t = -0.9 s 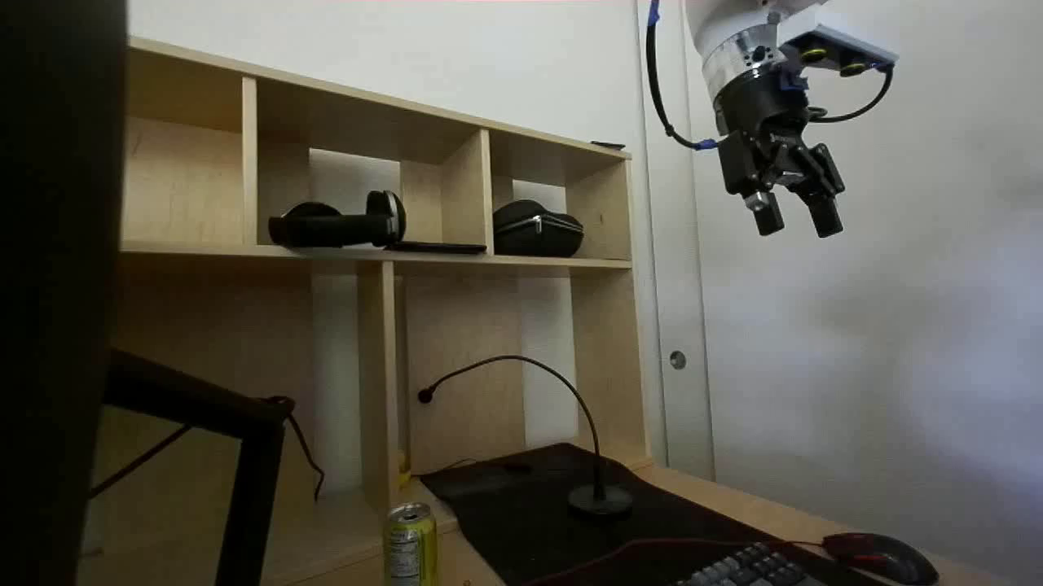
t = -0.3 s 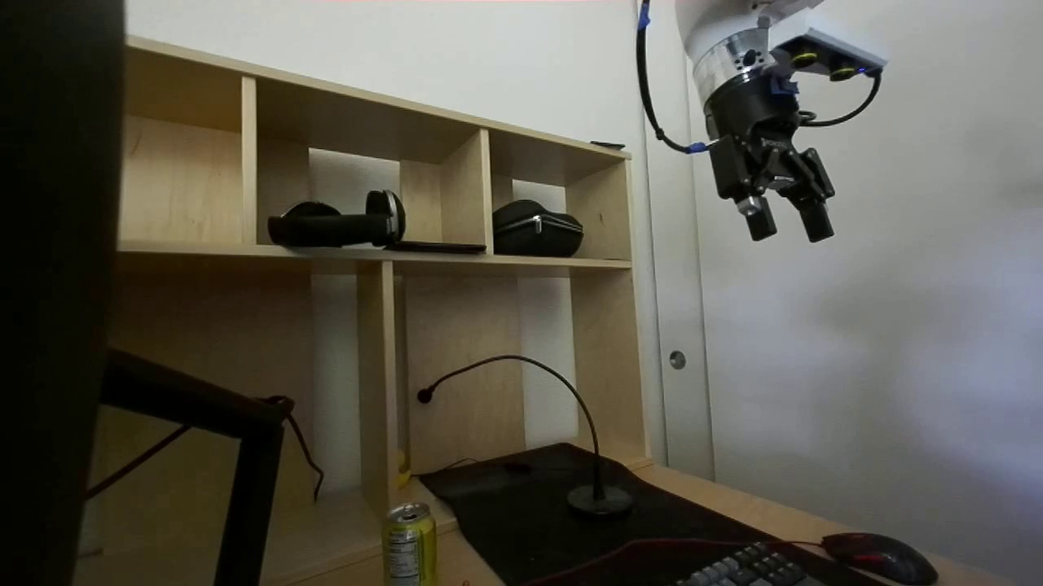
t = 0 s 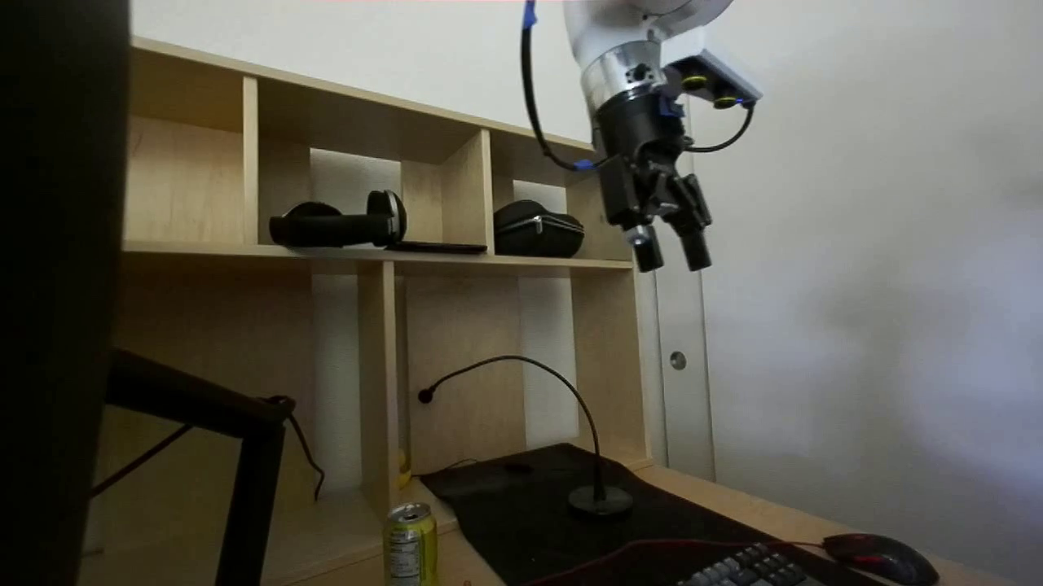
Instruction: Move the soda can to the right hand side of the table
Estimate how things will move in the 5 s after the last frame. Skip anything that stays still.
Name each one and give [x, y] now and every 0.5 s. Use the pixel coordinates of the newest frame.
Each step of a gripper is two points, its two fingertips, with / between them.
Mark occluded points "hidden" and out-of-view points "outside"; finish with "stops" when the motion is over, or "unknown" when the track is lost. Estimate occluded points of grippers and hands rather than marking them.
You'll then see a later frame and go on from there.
gripper: [691, 269]/[648, 270] [625, 279]/[576, 283] [527, 392]/[462, 395] [524, 402]/[457, 406] [466, 459]/[396, 463] [451, 465]/[380, 468] [442, 491]/[374, 493] [445, 500]/[377, 504] [447, 522]/[381, 526] [445, 526]/[381, 530] [437, 531]/[388, 534]

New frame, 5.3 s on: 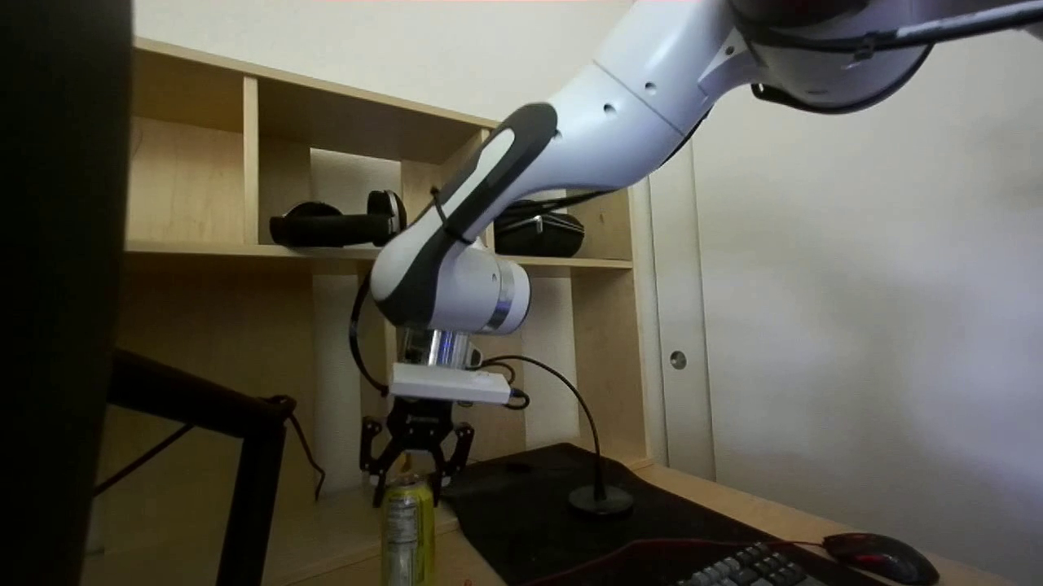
yellow soda can: [407, 529] [472, 401] [539, 372] [622, 366] [660, 387] [676, 400] [673, 413] [671, 428] [670, 443] stops
gripper: [430, 503]/[380, 504] [489, 378]/[444, 368] [592, 340]/[550, 325] [642, 352]/[601, 340] [697, 377]/[658, 365] [695, 389]/[660, 381] [685, 390]/[656, 381] [684, 426]/[661, 413] [681, 444]/[663, 429] [678, 443]/[662, 427] [679, 440]/[658, 419]

